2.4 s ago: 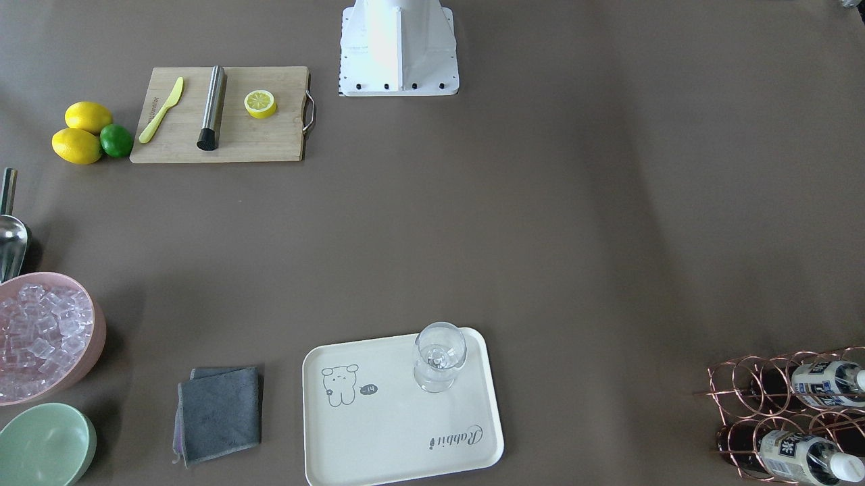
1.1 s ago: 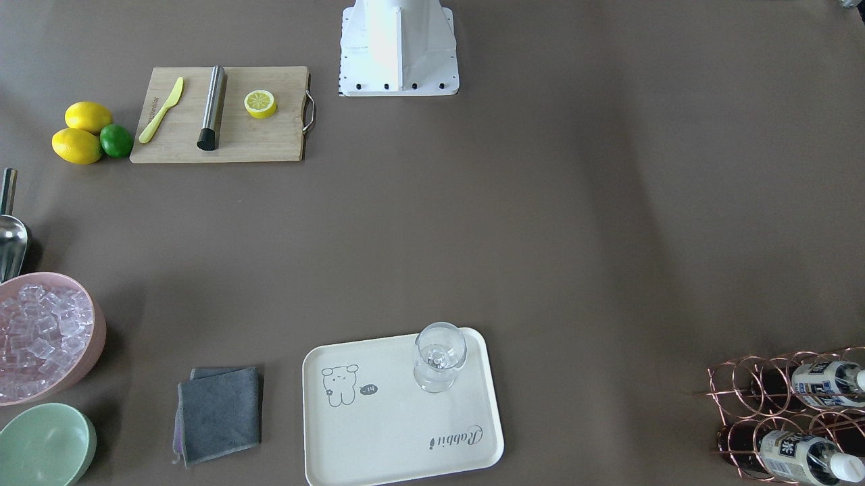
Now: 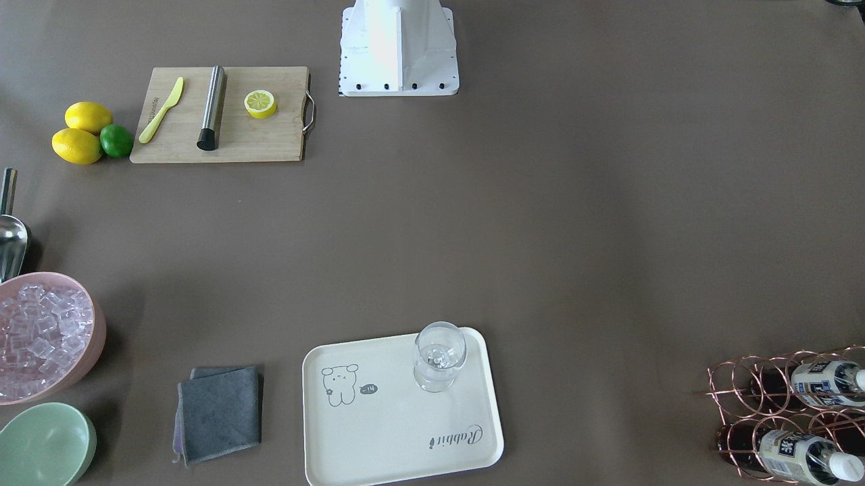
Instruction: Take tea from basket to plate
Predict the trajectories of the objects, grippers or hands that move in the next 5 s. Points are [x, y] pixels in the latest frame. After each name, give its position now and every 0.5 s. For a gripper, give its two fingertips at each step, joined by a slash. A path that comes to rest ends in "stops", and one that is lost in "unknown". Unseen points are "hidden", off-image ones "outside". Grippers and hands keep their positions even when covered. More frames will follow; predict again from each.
copper wire basket: [804, 416] [804, 416] [804, 416] [804, 416] [804, 416] [804, 414] [802, 407] [782, 344] [684, 275] [584, 206] [501, 158]
tea bottle with white cap: [792, 455] [792, 455] [792, 455] [792, 455] [792, 455] [793, 455] [793, 451] [764, 387] [657, 312] [548, 237] [457, 182]
tea bottle with white cap: [815, 385] [815, 385] [815, 385] [815, 385] [815, 385] [815, 383] [812, 374] [792, 313] [693, 243] [593, 173] [508, 124]
tea bottle with white cap: hidden hidden hidden hidden hidden hidden hidden [857, 360] [759, 294] [659, 226] [573, 178]
left gripper: outside outside outside outside outside outside [51, 214]/[2, 255] [84, 200]/[37, 246] [105, 194]/[59, 242] [126, 188]/[81, 239] [155, 178]/[113, 231]

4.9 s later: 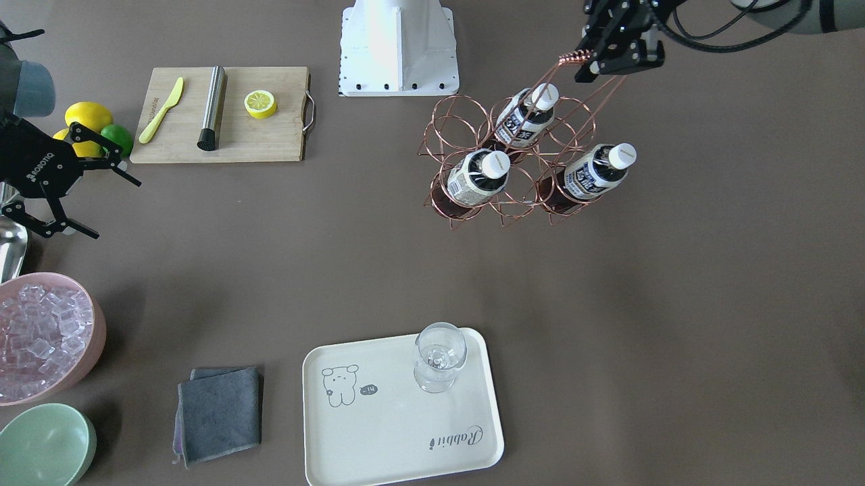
copper wire basket: [512, 157] [471, 160] [430, 164] [401, 165] [401, 163] [401, 160] [401, 159] [401, 159] [405, 158] [402, 156] [396, 154]
tea bottle with white cap: [469, 182] [426, 182] [383, 182] [353, 182] [352, 180] [352, 178] [351, 177] [350, 177] [354, 176] [350, 172] [343, 168]
tea bottle with white cap: [520, 123] [477, 128] [434, 134] [404, 137] [403, 134] [403, 132] [403, 131] [403, 131] [405, 130] [401, 128] [396, 125]
tea bottle with white cap: [587, 177] [539, 180] [492, 184] [459, 186] [459, 184] [458, 182] [458, 181] [458, 181] [461, 177] [457, 174] [450, 173]
left gripper: [141, 184]/[97, 236] [194, 165]/[154, 218] [247, 146]/[211, 200] [287, 131]/[255, 186] [297, 127]/[268, 181] [307, 123]/[280, 176] [315, 120]/[289, 172] [321, 117]/[297, 170] [327, 118]/[302, 171] [338, 124]/[311, 178] [349, 129]/[321, 184]
right gripper: [578, 74]/[580, 55] [521, 80]/[522, 63] [463, 86]/[464, 70] [421, 90]/[421, 75] [414, 90]/[414, 75] [407, 90]/[407, 74] [403, 90]/[403, 73] [401, 88]/[401, 72] [397, 86]/[397, 70] [392, 83]/[392, 67] [386, 80]/[386, 65]

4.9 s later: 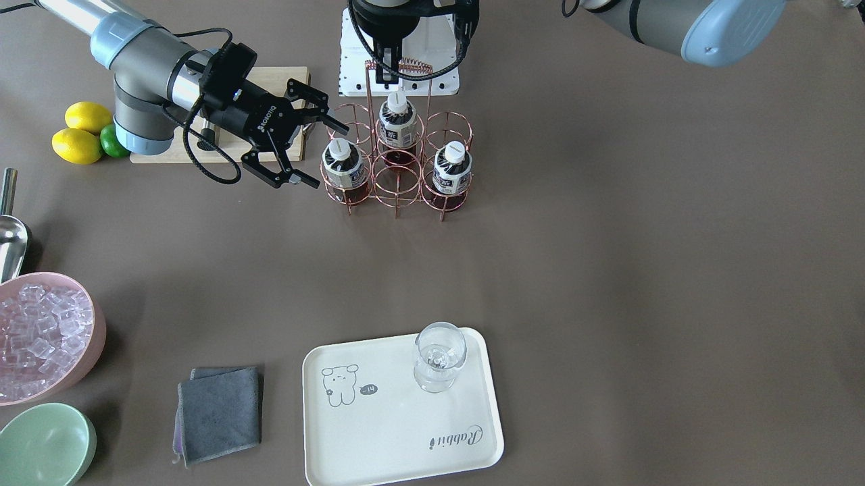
copper wire basket: [396, 154] [396, 153] [395, 153] [395, 153] [391, 154] [387, 155] [382, 152] [384, 149] [408, 151] [501, 176] [635, 214]
tea bottle with white cap: [343, 169] [343, 168] [342, 167] [342, 166] [335, 162] [328, 157] [295, 149] [264, 156] [250, 213] [263, 277] [293, 347]
tea bottle with white cap: [396, 126] [396, 125] [395, 125] [395, 124] [391, 125] [388, 127] [384, 123] [387, 120] [411, 123] [505, 149] [641, 188]
tea bottle with white cap: [450, 173] [449, 172] [448, 171] [447, 170] [444, 171] [441, 171] [436, 171] [438, 171] [463, 174] [562, 202] [704, 244]
left gripper: [347, 130]/[319, 185] [351, 129]/[324, 180] [356, 128]/[330, 176] [359, 127]/[335, 171] [349, 127]/[330, 161] [338, 127]/[325, 150] [300, 115]/[287, 139] [264, 121]/[250, 146] [252, 181]/[233, 206] [268, 249]/[246, 274] [301, 321]/[277, 346]
right gripper: [387, 80]/[387, 65] [386, 79]/[386, 64] [385, 79]/[385, 63] [384, 78]/[384, 62] [383, 77]/[383, 61] [383, 76]/[383, 60] [381, 70]/[381, 54] [390, 64]/[390, 48] [431, 62]/[431, 47] [544, 90]/[544, 74] [699, 137]/[700, 119]

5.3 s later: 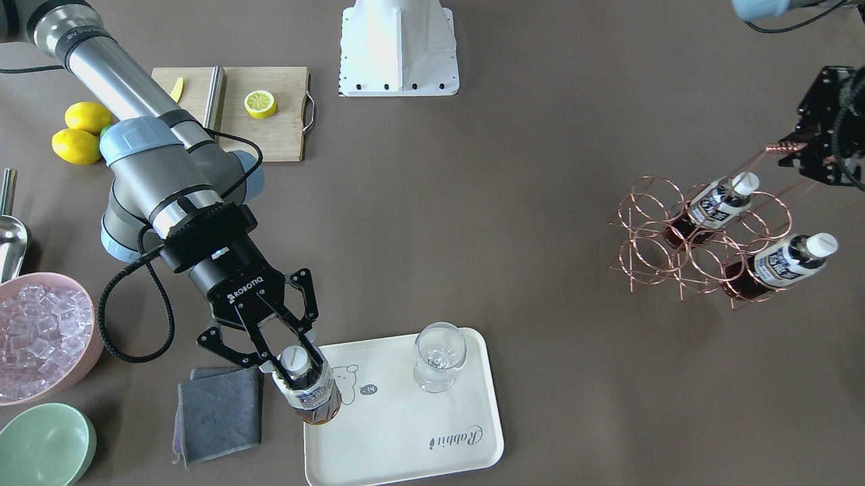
copper wire basket: [705, 235] [746, 260] [787, 286] [827, 311] [808, 320] [792, 328] stops
tea bottle with white cap: [308, 383] [316, 378] [324, 372] [331, 366] stops
tea bottle with white cap: [712, 209] [755, 234] [799, 258] [840, 282] [820, 287] [803, 290] stops
tea bottle with white cap: [778, 266] hidden hidden hidden hidden [853, 362] stops
left gripper: [319, 359]/[293, 385] [326, 352]/[301, 376] [333, 345]/[309, 367] [340, 338]/[316, 358] [348, 323]/[304, 358] [353, 306]/[292, 355] [336, 271]/[283, 322] [296, 238]/[251, 288] [190, 206]/[151, 252] [113, 185]/[78, 227] [90, 185]/[53, 222]

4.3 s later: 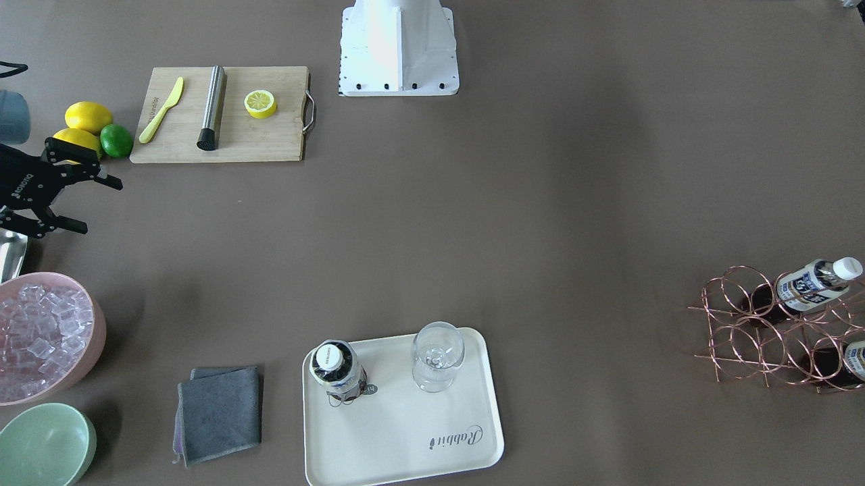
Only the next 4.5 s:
left gripper: [122, 185]/[86, 229] [98, 185]/[62, 224] [77, 185]/[41, 219] outside outside outside outside outside outside outside

